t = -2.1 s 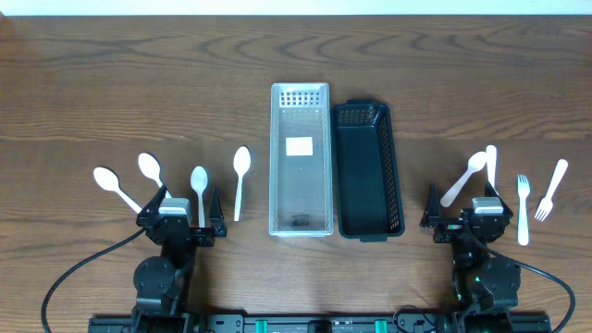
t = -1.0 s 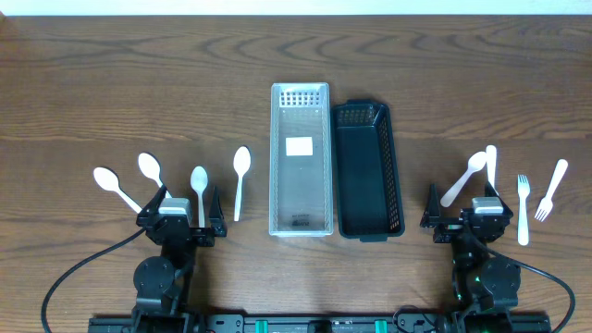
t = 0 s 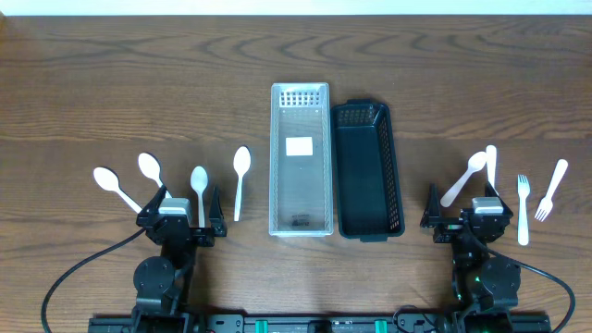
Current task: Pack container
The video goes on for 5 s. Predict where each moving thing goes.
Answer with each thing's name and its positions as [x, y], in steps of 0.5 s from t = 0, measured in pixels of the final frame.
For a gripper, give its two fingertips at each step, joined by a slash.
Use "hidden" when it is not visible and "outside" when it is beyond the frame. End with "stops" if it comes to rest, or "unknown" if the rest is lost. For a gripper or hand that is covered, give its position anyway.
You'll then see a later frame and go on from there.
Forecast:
white plastic spoon: [464, 178] [464, 178] [464, 178] [464, 178] [464, 178] [464, 178] [464, 178] [464, 178] [463, 177] [440, 161] [403, 136]
robot's left gripper: [165, 188]/[214, 189] [169, 194]/[214, 191] [157, 155]/[208, 145] [148, 147]/[198, 135] [155, 153]/[202, 141] stops
robot's right gripper: [433, 184]/[484, 184] [430, 190]/[480, 190] [456, 162]/[511, 171] [466, 140]/[516, 157] [446, 151]/[486, 171] [445, 161]/[479, 179] [453, 166]/[474, 177] [457, 167]/[474, 176] [461, 170]/[469, 174] [462, 174]/[464, 175] [415, 106]/[418, 106]

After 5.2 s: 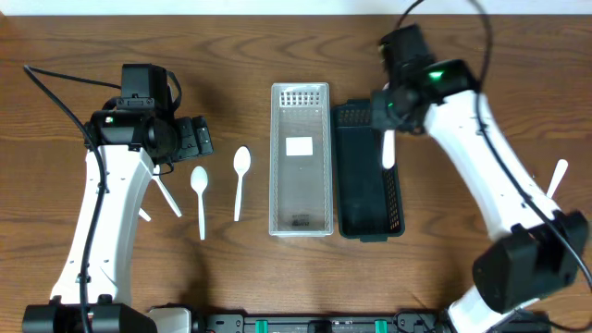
white plastic spoon: [388, 126] [368, 170] [366, 177] stops
white plastic fork: hidden [492, 179] [492, 179] [492, 179] [492, 179] [492, 179] [486, 177] [486, 163] [440, 149] [363, 137] [352, 157]
robot's right gripper: [386, 118]/[389, 118] [363, 159]/[376, 159] [418, 92]/[441, 96] [497, 155]/[541, 174] [472, 189]/[511, 204] [462, 188]/[498, 202] [476, 191]/[486, 195] [475, 200]/[483, 203] [427, 122]/[437, 123] [361, 155]/[370, 154] [357, 168]/[375, 168]

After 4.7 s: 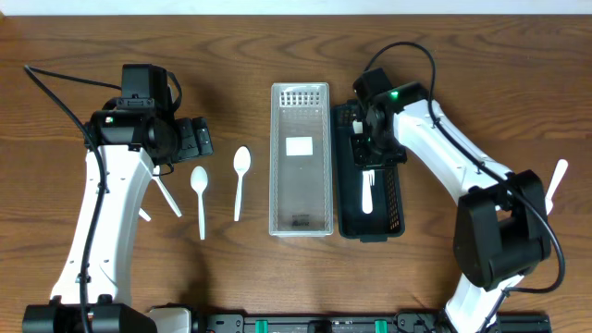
white plastic fork: [364, 154] [344, 160] stops
pale mint plastic fork: hidden hidden [524, 209] [524, 209] [524, 209] [524, 209] [523, 209] [521, 209] [516, 206] [508, 193] [476, 137]
robot's right gripper: [361, 167]/[370, 167] [365, 157]/[385, 156] [516, 113]/[560, 130] [509, 169]/[551, 184] [495, 178]/[534, 191] [504, 180]/[542, 196] [500, 184]/[536, 200] [510, 188]/[526, 194] [513, 188]/[523, 192] [508, 187]/[517, 191] [465, 115]/[475, 117]

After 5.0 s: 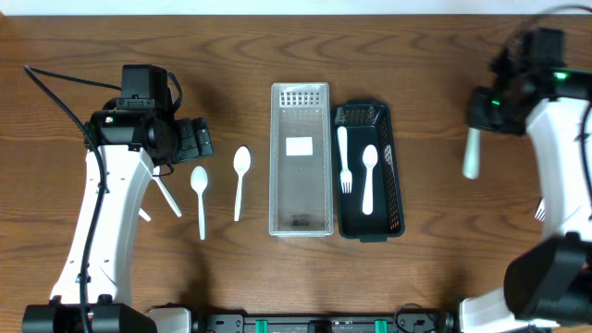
pale mint plastic fork: [476, 137] [371, 154] [374, 173] stops
white plastic fork: [551, 191] [551, 191] [551, 191] [551, 191] [551, 191] [551, 191] [551, 191] [552, 191] [547, 184] [504, 147] [404, 127]
robot's right gripper: [465, 115]/[475, 117] [360, 137]/[369, 137] [355, 154]/[371, 154] [502, 92]/[544, 110] [549, 170]/[589, 203] [533, 187]/[568, 219] [530, 198]/[555, 220] [537, 200]/[554, 214] [542, 203]/[548, 208] [500, 130]/[508, 133] [381, 118]/[389, 118]

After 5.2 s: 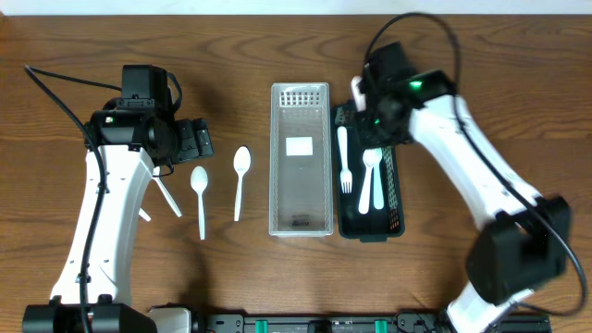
white plastic fork: [364, 118] [355, 162] [354, 182] stops
white plastic spoon: [240, 180] [240, 180] [240, 180] [240, 180] [240, 180] [240, 180] [240, 180] [239, 182] [250, 154] [269, 146] [288, 163]
robot's left gripper: [155, 155]/[202, 143] [155, 155]/[202, 143] [155, 155]/[202, 143] [192, 153]/[237, 149] [205, 173]/[245, 171] [210, 184]/[250, 185] [229, 181]/[249, 183] [238, 182]/[239, 182] [236, 155]/[237, 155] [308, 152]/[309, 152] [296, 170]/[317, 172]
robot's right gripper: [363, 141]/[370, 140] [352, 155]/[369, 153] [401, 87]/[443, 88] [504, 99]/[552, 117] [494, 108]/[539, 125] stops

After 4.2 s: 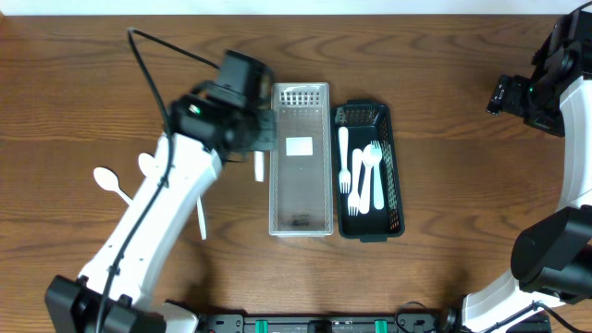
white plastic spoon: [258, 135] [277, 152] [296, 170] [307, 180] stops
white plastic spoon: [200, 200] [200, 200] [200, 200] [200, 200] [200, 200] [201, 199] [206, 198] [216, 177] [272, 167] [300, 175] [291, 186]
robot's left gripper: [262, 133]/[263, 133] [309, 167]/[310, 167] [273, 160]/[304, 162] [167, 156]/[208, 140] [179, 198]/[215, 182] [193, 201]/[219, 190] [205, 200]/[210, 198] [205, 201]/[206, 201] [282, 149]/[283, 149] [292, 176]/[310, 179] [177, 151]/[218, 141]

